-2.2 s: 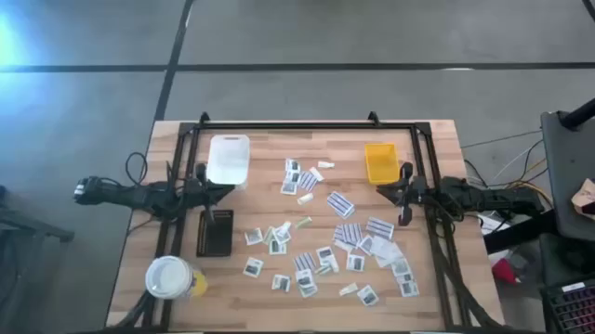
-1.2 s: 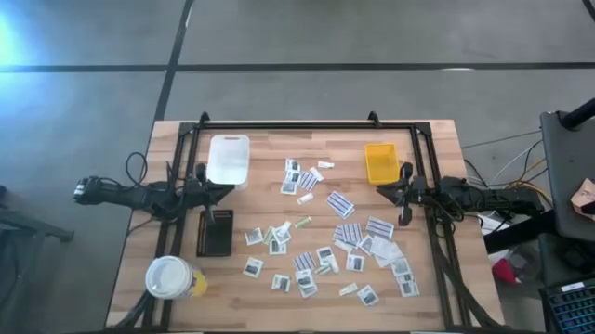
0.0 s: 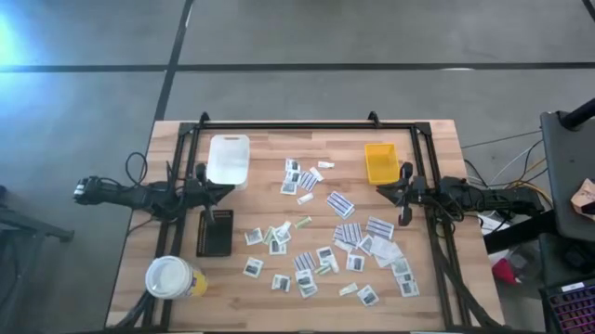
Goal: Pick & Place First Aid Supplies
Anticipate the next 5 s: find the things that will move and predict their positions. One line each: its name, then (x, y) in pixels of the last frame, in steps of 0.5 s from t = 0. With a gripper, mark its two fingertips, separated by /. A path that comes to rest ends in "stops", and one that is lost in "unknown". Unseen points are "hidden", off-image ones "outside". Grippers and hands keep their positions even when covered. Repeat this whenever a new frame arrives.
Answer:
robot's left gripper: (238, 191)/(238, 191) (238, 191)/(238, 191) (238, 191)/(238, 191) (238, 191)/(238, 191) (238, 191)/(238, 191) (238, 191)/(238, 191) (238, 191)/(238, 191) (238, 191)/(238, 191) (237, 189)/(237, 189) (232, 178)/(233, 186) (240, 176)/(242, 185)

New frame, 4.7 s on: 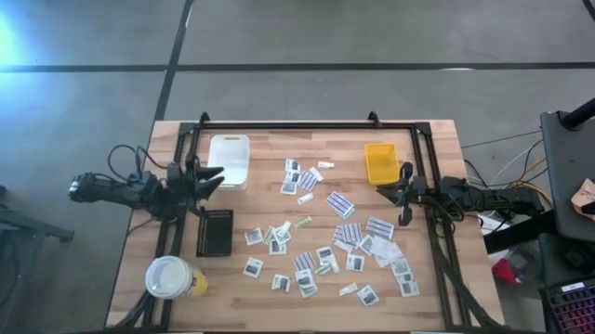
robot's left gripper: (231, 173)/(232, 181) (243, 177)/(245, 186) (247, 195)/(248, 204) (252, 214)/(253, 222) (252, 223)/(253, 231) (251, 228)/(252, 235) (251, 228)/(253, 235) (252, 230)/(253, 234) (253, 231)/(253, 232) (254, 229)/(254, 229) (255, 204)/(255, 204)

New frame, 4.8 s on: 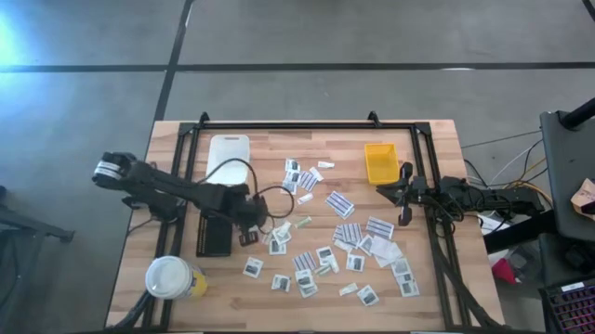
small white wipe packet: (253, 225) hidden hidden hidden hidden (232, 165) (232, 165) hidden (232, 165) stops
robot's left gripper: (256, 216)/(256, 216) (244, 178)/(244, 178) (229, 156)/(229, 156) (231, 157)/(231, 157) (230, 158)/(230, 158) (227, 155)/(232, 158) (240, 150)/(245, 154) (254, 169)/(258, 174) (260, 190)/(263, 197) (266, 196)/(268, 203) (273, 197)/(275, 204)
robot's right gripper: (376, 190)/(376, 188) (376, 190)/(376, 188) (376, 190)/(376, 188) (376, 190)/(376, 188) (376, 194)/(375, 192) (376, 193)/(376, 191) (381, 189)/(381, 187) (379, 199)/(379, 197) (373, 220)/(373, 217) (366, 232)/(366, 230) (359, 228)/(359, 226)

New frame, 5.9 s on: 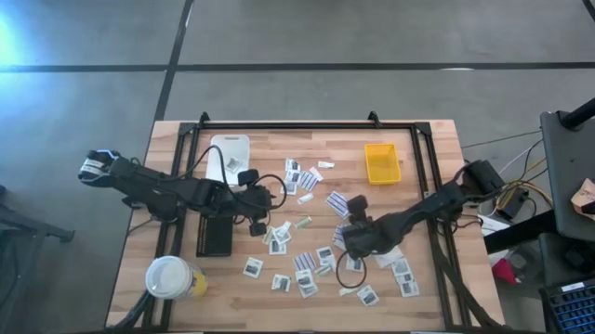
robot's right gripper: (349, 219)/(349, 217) (351, 215)/(350, 209) (353, 222)/(351, 214) (348, 219)/(346, 212) (347, 214)/(345, 209) (346, 214)/(345, 209) (345, 208)/(344, 204) (344, 205)/(344, 205) (345, 205)/(345, 205) (346, 198)/(346, 198) (348, 202)/(348, 202)

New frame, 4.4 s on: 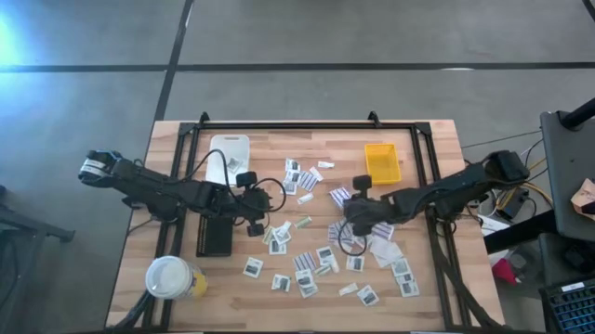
robot's left gripper: (272, 199)/(273, 206) (273, 199)/(274, 206) (300, 193)/(300, 200) (319, 186)/(319, 193) (331, 185)/(332, 192) (334, 190)/(335, 195) (332, 193)/(332, 193) (327, 194)/(327, 194) stops
robot's right gripper: (344, 200)/(344, 200) (348, 198)/(348, 198) (355, 204)/(355, 204) (355, 204)/(355, 204) (349, 209)/(349, 209) (348, 211)/(348, 211) (343, 213)/(343, 213) (343, 212)/(343, 212) (351, 211)/(351, 211) (351, 209)/(351, 207) (349, 212)/(347, 206)

